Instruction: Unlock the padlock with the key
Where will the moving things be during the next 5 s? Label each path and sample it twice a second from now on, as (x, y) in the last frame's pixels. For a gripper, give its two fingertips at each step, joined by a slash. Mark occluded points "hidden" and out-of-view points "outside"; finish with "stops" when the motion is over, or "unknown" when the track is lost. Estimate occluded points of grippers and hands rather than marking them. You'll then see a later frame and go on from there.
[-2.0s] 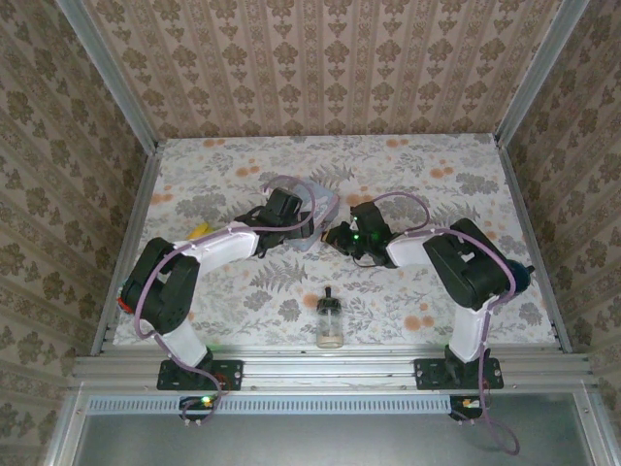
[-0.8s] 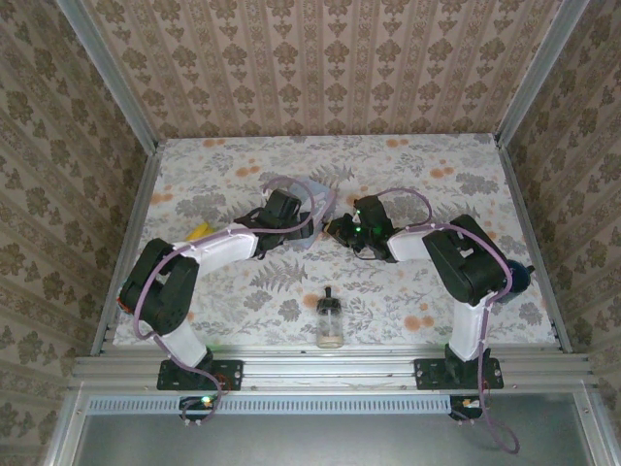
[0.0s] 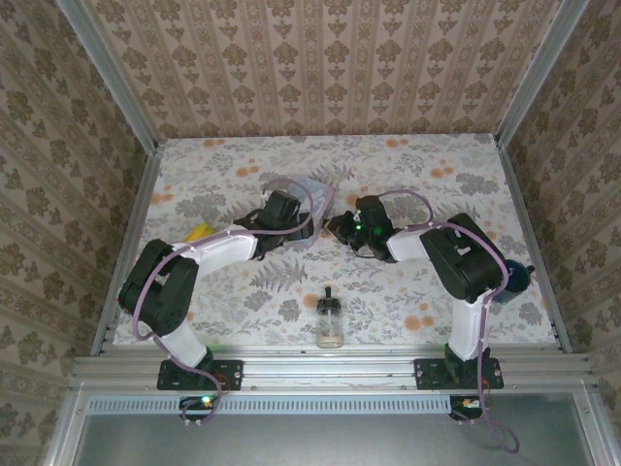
light blue cartoon tin box: (309, 211) (311, 208) (327, 207) (326, 206) (324, 207) stops
small black padlock: (327, 224) (331, 220) (341, 226) hidden hidden (373, 243) (370, 241) (368, 241) (368, 243) stops
robot's left gripper: (274, 227)/(305, 223) (276, 227)/(306, 224) (273, 226)/(305, 222) (284, 218)/(314, 216) (282, 218)/(308, 215) (271, 218)/(296, 216) (264, 212)/(293, 209) (280, 211)/(303, 205) (291, 188)/(310, 181) (307, 180)/(322, 171) (301, 179)/(320, 167)
robot's right gripper: (330, 225)/(331, 227) (334, 222)/(334, 223) (342, 230)/(343, 232) (347, 227)/(348, 229) (358, 226)/(359, 227) (364, 238)/(365, 238) (370, 242)/(372, 242) (368, 243)/(370, 244) (369, 248)/(370, 249) (368, 247)/(369, 248) (368, 248)/(380, 253)

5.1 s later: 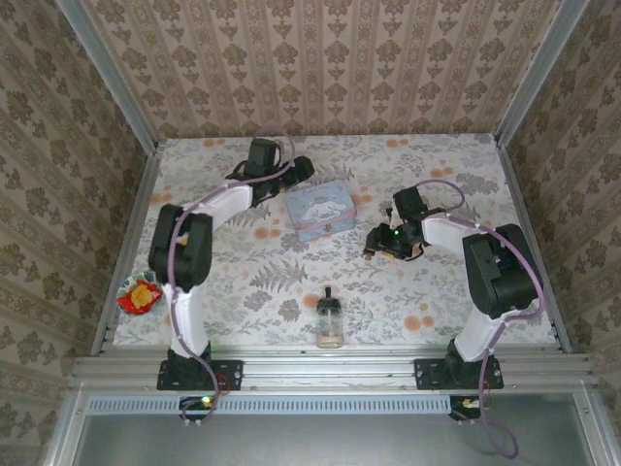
robot's left gripper: (289, 180)/(311, 169) (278, 213)/(302, 205) (290, 214)/(312, 208) (284, 212)/(308, 204) (197, 227)/(232, 216) (168, 251)/(204, 243) (180, 237)/(215, 234) (192, 213)/(224, 216) (192, 216)/(224, 219) stops
robot's right gripper: (370, 247)/(383, 252) (354, 200)/(371, 204) (339, 206)/(352, 208) (342, 210)/(361, 213) (385, 210)/(420, 213) (407, 230)/(445, 227) (422, 226)/(459, 225) (421, 227)/(457, 226) (414, 225)/(447, 224) (413, 213)/(446, 212) (413, 214)/(446, 213)

